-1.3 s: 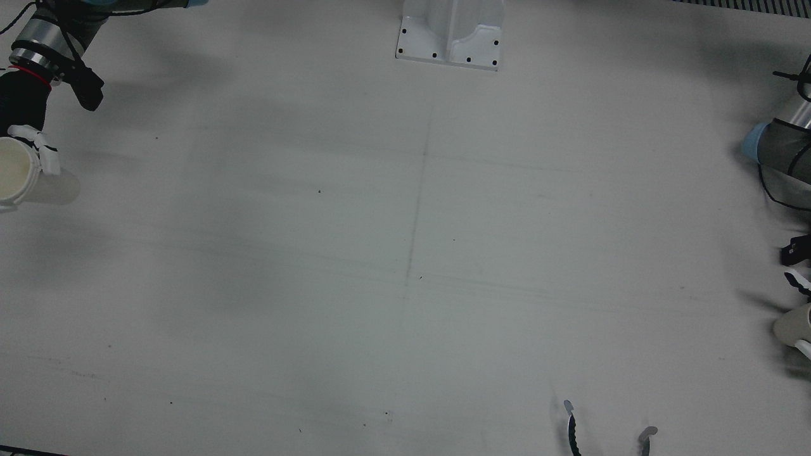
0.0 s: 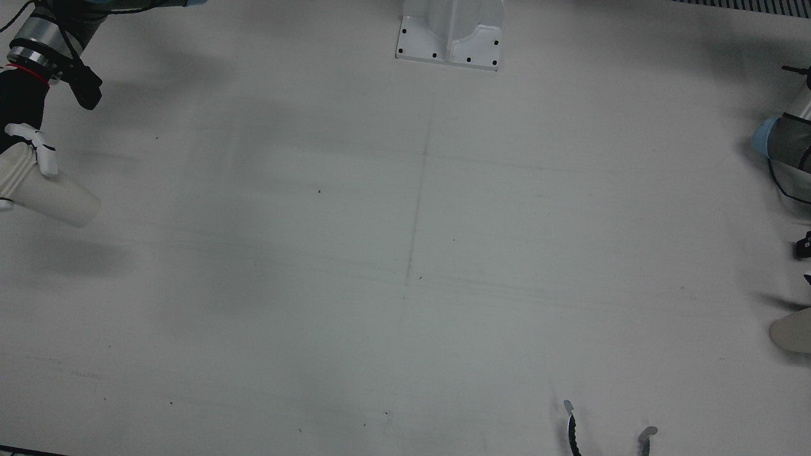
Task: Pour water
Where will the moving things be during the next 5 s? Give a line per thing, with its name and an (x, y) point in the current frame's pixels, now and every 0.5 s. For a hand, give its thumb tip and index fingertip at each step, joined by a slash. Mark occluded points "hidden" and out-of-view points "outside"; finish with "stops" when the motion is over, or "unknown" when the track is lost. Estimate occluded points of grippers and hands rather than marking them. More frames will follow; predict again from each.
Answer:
white paper cup: (46, 187) (56, 200) (65, 212) (65, 213) (61, 209) (56, 206) (56, 206) (57, 206) (63, 209) (71, 211) (76, 213)
left robot hand: (49, 174)/(11, 206) (66, 190)/(31, 220) (83, 206)/(51, 234) (85, 211)/(54, 234) (79, 209)/(49, 229) (73, 208)/(45, 223) (76, 207)/(43, 223) (80, 207)/(41, 224) (84, 202)/(28, 224) (88, 196)/(12, 224) (91, 193)/(1, 224)

